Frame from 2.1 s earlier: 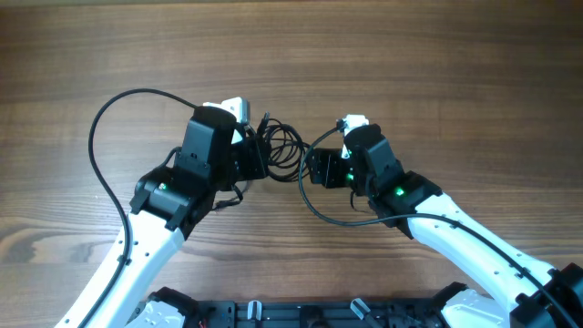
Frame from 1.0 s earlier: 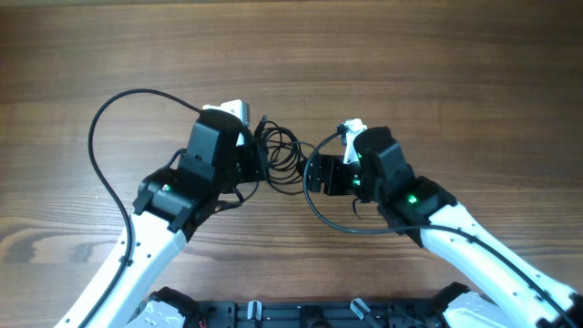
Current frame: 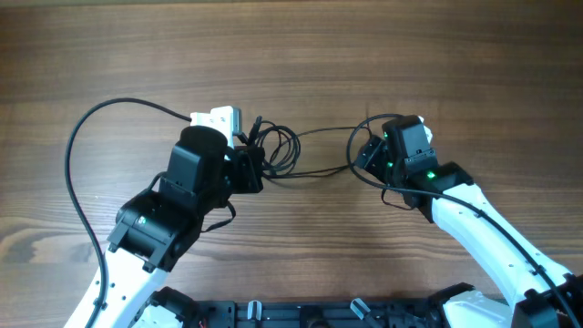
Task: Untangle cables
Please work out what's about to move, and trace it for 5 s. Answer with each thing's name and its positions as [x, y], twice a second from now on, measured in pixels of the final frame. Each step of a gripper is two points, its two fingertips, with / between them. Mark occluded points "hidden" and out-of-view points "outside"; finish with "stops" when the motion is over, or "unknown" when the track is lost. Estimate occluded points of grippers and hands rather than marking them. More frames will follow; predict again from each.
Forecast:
thin black cable: [306, 152] [308, 150] [310, 147] [312, 145] [318, 144] [324, 144] [330, 143] [338, 144] [334, 138] [309, 124] [298, 141]
thick black cable: [275, 151] [285, 149] [294, 146] [303, 143] [313, 142] [323, 141] [332, 140] [342, 142] [328, 145] [294, 140] [288, 149]
black USB cable: [268, 155] [277, 157] [286, 160] [295, 162] [302, 161] [309, 160] [315, 159] [322, 159] [308, 153] [283, 129] [280, 135]
robot's left gripper: [259, 151]/[259, 151] [241, 144]/[242, 144] [238, 132]/[238, 132] [293, 133]/[293, 133] [311, 142]/[311, 143] [297, 148]/[309, 152] [305, 150]/[328, 160] [311, 147]/[334, 155] [274, 139]/[274, 139] [261, 109]/[261, 109] [272, 114]/[303, 123]
robot's right gripper: [363, 150]/[391, 169] [380, 161]/[409, 183] [363, 147]/[398, 159] [325, 143]/[338, 129] [330, 140]/[331, 140] [348, 130]/[348, 130] [345, 135]/[345, 135] [355, 132]/[355, 132] [358, 129]/[358, 129] [403, 145]/[413, 157] [380, 134]/[405, 148]

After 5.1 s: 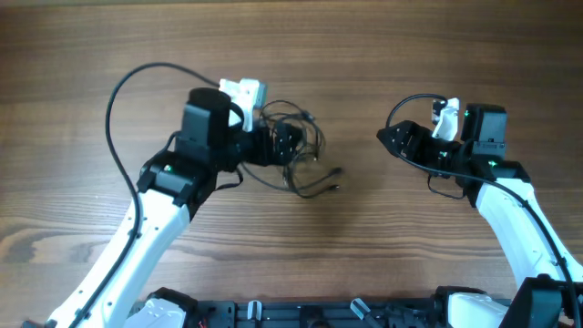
thin black cable: [297, 146] [289, 148] [284, 148] [284, 148] [284, 148] [281, 151] [289, 142] [293, 136] [290, 139] [299, 136] [346, 118]
thick black cable: [289, 151] [274, 154] [268, 156] [268, 156] [268, 156] [262, 154] [277, 145] [285, 142] [281, 143] [282, 145] [287, 153]
black USB cable: [281, 138] [261, 152] [253, 159] [253, 159] [253, 159] [247, 157] [267, 143] [278, 138] [271, 140] [272, 141] [278, 143]
robot's left gripper: [257, 130]/[297, 134] [201, 159]/[240, 134] [163, 140]/[196, 105] [156, 159]/[185, 120] [156, 167]/[185, 129] [164, 176]/[194, 138] [209, 166]/[241, 134] [250, 168]/[284, 145] [207, 150]/[241, 120] [240, 131]/[269, 111] [247, 159]/[247, 159]
robot's right gripper: [379, 134]/[404, 148] [368, 132]/[391, 141] [296, 160]/[326, 147] [250, 172]/[277, 141] [245, 181]/[254, 166] [258, 152]/[258, 152] [303, 105]/[303, 105] [305, 109]/[305, 109] [317, 110]/[317, 110] [318, 113]/[318, 113] [405, 80]/[405, 80]

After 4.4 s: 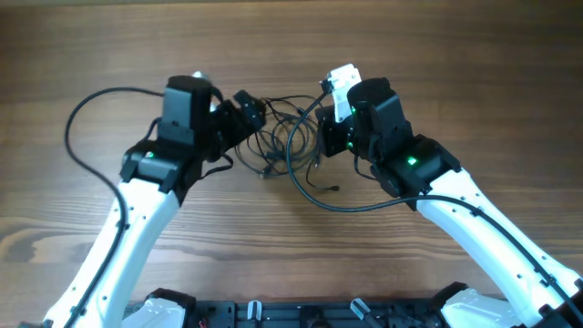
thin black cable: [290, 139] [336, 122] [380, 113] [418, 118] [400, 132] [362, 145] [344, 150] [354, 141] [385, 126] [405, 125] [417, 128]
thick black cable: [281, 143] [286, 151] [278, 160] [250, 169] [242, 173] [244, 173] [244, 173] [247, 173] stops
black USB cable: [271, 140] [277, 143] [263, 147] [223, 154] [225, 151] [240, 147] [243, 148] [244, 148] [235, 147] stops
robot's left gripper: [231, 130]/[263, 106] [257, 155]/[257, 155] [173, 166]/[173, 166] [120, 183]/[120, 183] [179, 146]/[179, 146] [214, 140]/[214, 140] [215, 140]/[215, 140] [206, 152]/[206, 152] [159, 166]/[159, 165] [140, 174]/[140, 174] [160, 165]/[161, 163]
robot's right gripper: [318, 112]/[318, 112] [366, 99]/[366, 99] [540, 81]/[541, 81] [578, 107]/[578, 107] [457, 122]/[462, 126] [362, 118]/[384, 128] [301, 151]/[313, 157] [320, 143]/[321, 143] [425, 96]/[425, 96] [448, 103]/[448, 103] [432, 116]/[432, 117]

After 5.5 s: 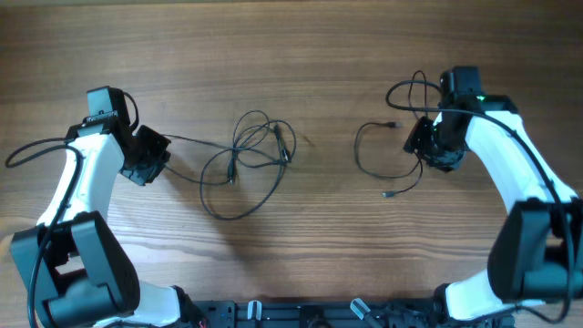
thin black cable: [400, 143] [397, 149] [426, 133] [470, 143] [513, 154] [557, 164] stops
thick black cable: [249, 171] [249, 171] [249, 171] [249, 171] [249, 171] [249, 171] [249, 171] [288, 177] [303, 179] stops
black USB cable: [234, 150] [234, 150] [239, 150] [246, 148] [253, 146] [261, 144] [261, 144] [304, 145] [311, 149] [292, 157] [282, 166]
robot's left gripper: [165, 164]/[167, 161] [165, 165]/[168, 160] [178, 165]/[181, 160] [222, 154]/[234, 144] [233, 157]/[250, 145] [232, 157]/[251, 144] [244, 150]/[244, 150] [330, 137]/[350, 144] [227, 179]/[268, 162] [210, 159]/[235, 121] [174, 180]/[192, 138]
robot's right gripper: [408, 149]/[428, 161] [411, 170]/[412, 170] [446, 139]/[446, 140] [567, 116]/[567, 116] [572, 147]/outside outside [465, 87]/[494, 119] [445, 101]/[478, 132] [439, 109]/[475, 136] [349, 130]/[388, 137] [275, 175]/[304, 157]

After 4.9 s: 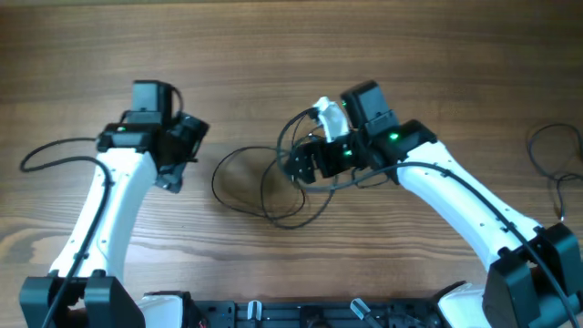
thick black cable: [303, 179] [303, 179] [303, 179] [297, 172] [291, 158] [292, 140] [301, 131] [311, 123] [368, 98] [416, 87] [451, 107]
black USB cable: [282, 166] [282, 166] [282, 166] [275, 168] [266, 167] [263, 165] [270, 162] [278, 159] [288, 156] [275, 160] [246, 166]
robot's left gripper: [180, 176]/[199, 135] [174, 184]/[192, 142] [180, 183]/[204, 145] [182, 186]/[206, 147] [204, 162]/[232, 133] [239, 164]/[273, 145] [265, 152]/[287, 121] [287, 161]/[303, 139] [270, 173]/[288, 151] [206, 180]/[207, 180] [166, 186]/[166, 186]
robot's right gripper: [285, 168]/[316, 155] [257, 179]/[280, 176] [252, 175]/[271, 180] [255, 173]/[255, 173] [255, 135]/[255, 134] [267, 120]/[267, 119] [277, 118]/[277, 118] [289, 115]/[290, 115] [430, 13]/[430, 13] [454, 22]/[455, 22] [524, 39]/[524, 39]

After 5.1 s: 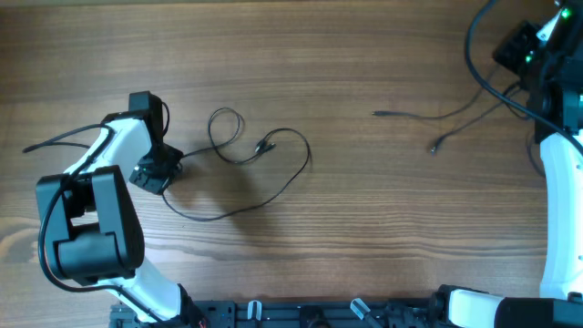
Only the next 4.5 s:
thick black cable: [460, 110] [440, 61] hidden [516, 60] stops
black USB cable: [242, 166] [241, 167] [241, 167] [241, 167] [242, 165] [242, 163] [240, 161] [240, 159] [240, 160] [298, 122]
robot's left gripper: [167, 185]/[167, 185] [202, 173]/[202, 173] [249, 156]/[249, 156] [253, 156]/[253, 156] [257, 153]/[257, 153] [303, 134]/[303, 134] [226, 106]/[238, 98] [150, 138]/[171, 117] [145, 154]/[178, 124] [148, 159]/[182, 128]
robot's right gripper: [509, 27]/[509, 27] outside outside [503, 31]/[503, 31] [440, 58]/[482, 64] [412, 67]/[445, 84] [335, 128]/[370, 143] [279, 177]/[297, 185] [290, 176]/[290, 176] [377, 100]/[377, 100]

